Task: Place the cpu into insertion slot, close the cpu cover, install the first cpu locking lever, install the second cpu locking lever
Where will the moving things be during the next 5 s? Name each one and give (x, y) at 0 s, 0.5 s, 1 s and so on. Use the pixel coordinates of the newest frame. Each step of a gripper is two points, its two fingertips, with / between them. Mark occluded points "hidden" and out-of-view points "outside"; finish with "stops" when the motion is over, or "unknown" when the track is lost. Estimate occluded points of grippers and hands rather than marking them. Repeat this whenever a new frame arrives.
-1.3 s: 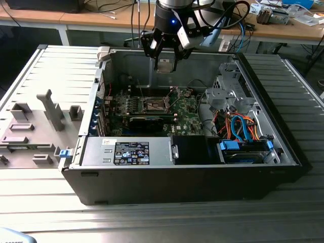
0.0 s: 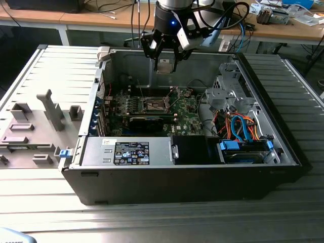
square silver CPU chip: (165, 68) (165, 69) (164, 70) (164, 71) (164, 72) (164, 74) (164, 75) stops
gripper: (173, 71)/(157, 70) (173, 72)/(157, 72) (172, 73)/(157, 72) (172, 73)/(156, 73) (172, 75)/(156, 74) (172, 76)/(156, 76) (172, 77)/(156, 77) stops

